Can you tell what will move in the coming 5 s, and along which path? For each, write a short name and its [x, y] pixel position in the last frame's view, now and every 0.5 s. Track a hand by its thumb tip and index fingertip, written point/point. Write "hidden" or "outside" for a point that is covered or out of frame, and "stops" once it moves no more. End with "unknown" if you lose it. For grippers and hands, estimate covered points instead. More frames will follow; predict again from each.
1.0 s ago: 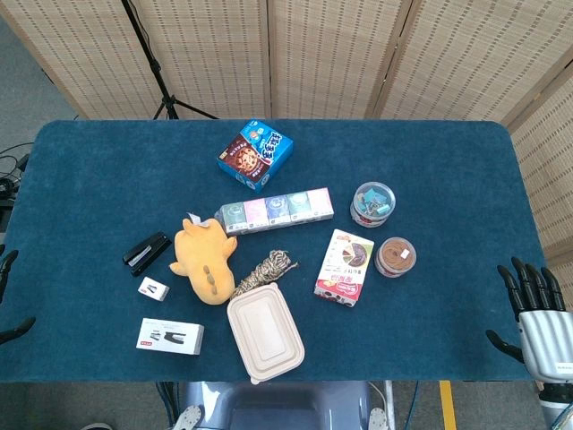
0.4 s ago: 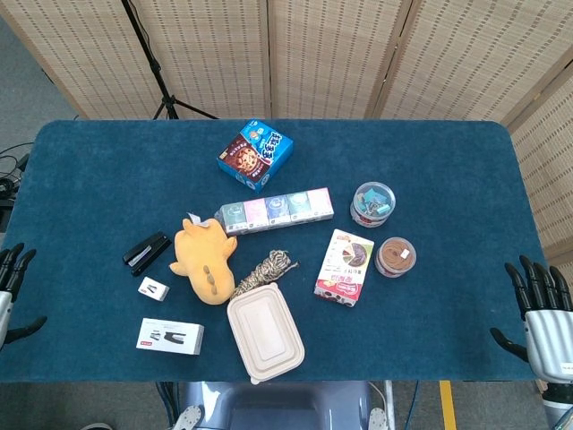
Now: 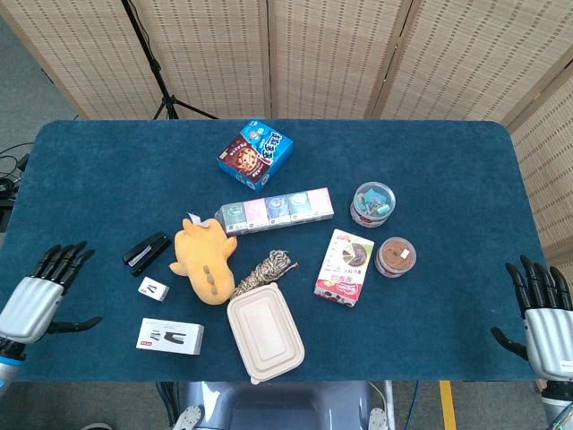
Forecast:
orange plush toy: [205, 259] [205, 259] [205, 259] [205, 259] [205, 255] [205, 247] [205, 253] [205, 257] [205, 254] [205, 246] [204, 244]
left robot hand: [101, 318]/[94, 251] [189, 324]/[201, 256] [231, 332]/[250, 271] [244, 323]/[266, 266] [243, 298]/[259, 244] [235, 271]/[248, 217] [231, 294]/[250, 236] [237, 322]/[261, 261] [239, 305]/[256, 250] [233, 273]/[245, 223] [229, 260]/[235, 210]
right robot hand: [492, 329]/[507, 263] [496, 324]/[511, 261] [502, 322]/[519, 259] [503, 322]/[521, 257] [501, 323]/[519, 258] [500, 324]/[517, 259] [497, 325]/[514, 260] stops

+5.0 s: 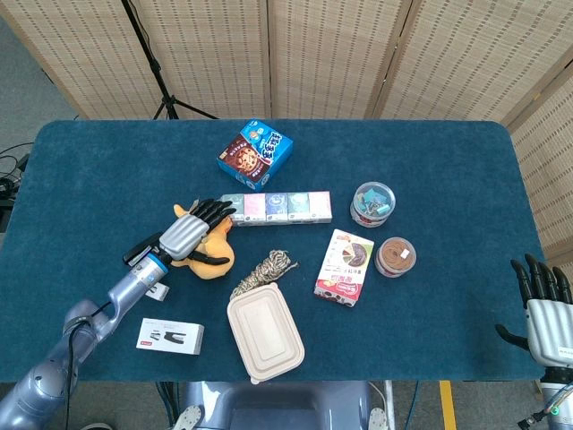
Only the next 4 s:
orange plush toy: [204, 244] [206, 253] [206, 256] [207, 255] [205, 249] [205, 248] [206, 253] stops
left robot hand: [229, 260]/[235, 210] [222, 285]/[240, 228] [231, 316]/[258, 258] [246, 310]/[267, 255] [238, 278]/[250, 226] [231, 261]/[240, 209] [223, 261]/[236, 205] [197, 274]/[210, 208] [118, 293]/[117, 224]

